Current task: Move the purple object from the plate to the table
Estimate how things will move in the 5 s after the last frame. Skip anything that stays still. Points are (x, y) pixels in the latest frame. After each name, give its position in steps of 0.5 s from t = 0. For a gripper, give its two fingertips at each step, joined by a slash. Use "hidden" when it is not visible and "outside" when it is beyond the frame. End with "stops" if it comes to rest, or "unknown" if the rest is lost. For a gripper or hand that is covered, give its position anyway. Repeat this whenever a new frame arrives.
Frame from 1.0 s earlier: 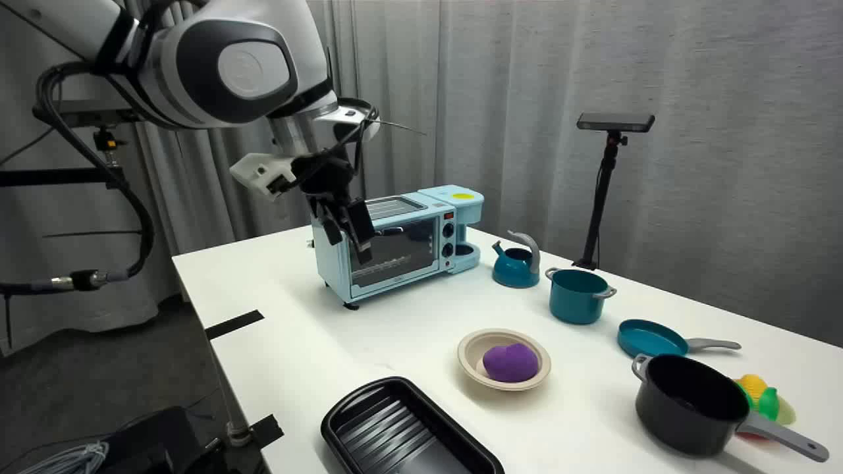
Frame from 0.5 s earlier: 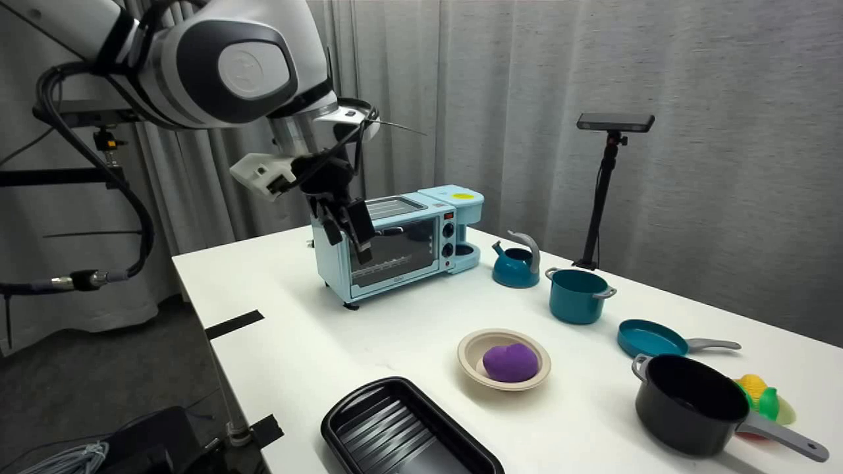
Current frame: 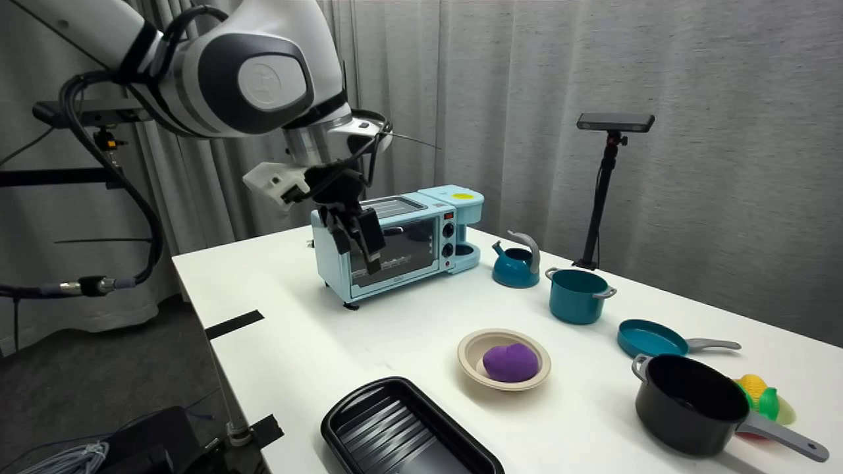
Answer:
purple plush toy: (511, 362) (511, 362) (511, 362) (511, 362) (511, 362) (511, 362) (511, 356) (520, 333) (551, 298) (583, 310) (603, 361)
gripper: (373, 269)/(346, 251) (423, 291)/(393, 270) (451, 316)/(421, 295) (483, 340)/(453, 316) (510, 358)/(477, 332) (521, 379)/(492, 356) (516, 372)/(503, 362) (522, 345)/(512, 338) (547, 305)/(536, 299) (606, 306)/(592, 298) (614, 385)/(599, 372)

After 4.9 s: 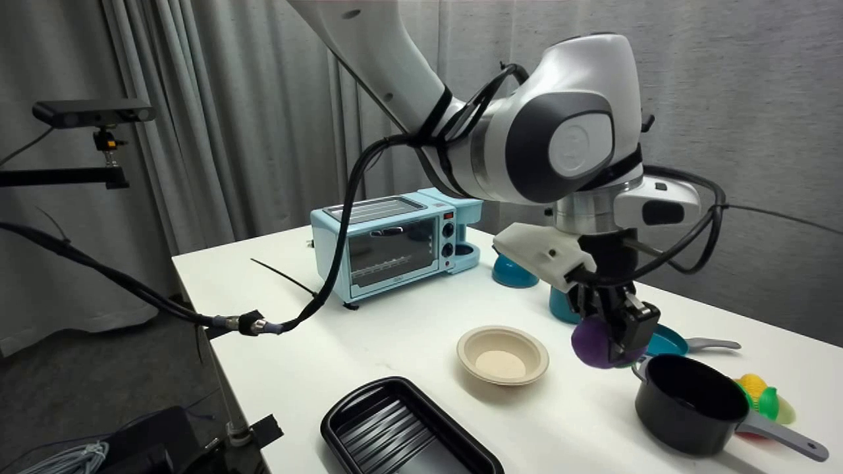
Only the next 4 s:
purple plush toy: (606, 341) (593, 414) (576, 462) (573, 463) stops
gripper: (616, 361)/(601, 350) (601, 436)/(585, 421) outside/(569, 473) outside outside/(549, 464) (606, 473)/(558, 427) (629, 435)/(577, 392) (644, 403)/(589, 363) (644, 402)/(590, 362)

